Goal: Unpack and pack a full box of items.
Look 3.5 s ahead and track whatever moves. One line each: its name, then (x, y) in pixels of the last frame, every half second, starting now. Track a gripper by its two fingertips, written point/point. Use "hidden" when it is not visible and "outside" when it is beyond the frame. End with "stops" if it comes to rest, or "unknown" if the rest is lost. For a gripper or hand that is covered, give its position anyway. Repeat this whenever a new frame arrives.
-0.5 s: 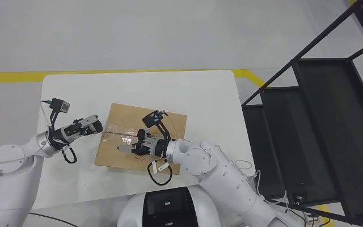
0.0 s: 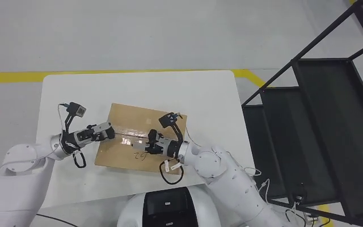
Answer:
robot's left gripper: (116, 129)/(108, 124) (120, 130)/(118, 122) (105, 125)/(97, 115) (81, 111)/(58, 99) (60, 110)/(31, 96) (61, 109)/(32, 95) stops
robot's right gripper: (132, 146)/(151, 135) (148, 141)/(165, 131) (163, 139)/(178, 130) (139, 142)/(155, 131) (132, 141)/(150, 133) (145, 136)/(160, 128) (126, 140)/(144, 132) (141, 139)/(158, 132)

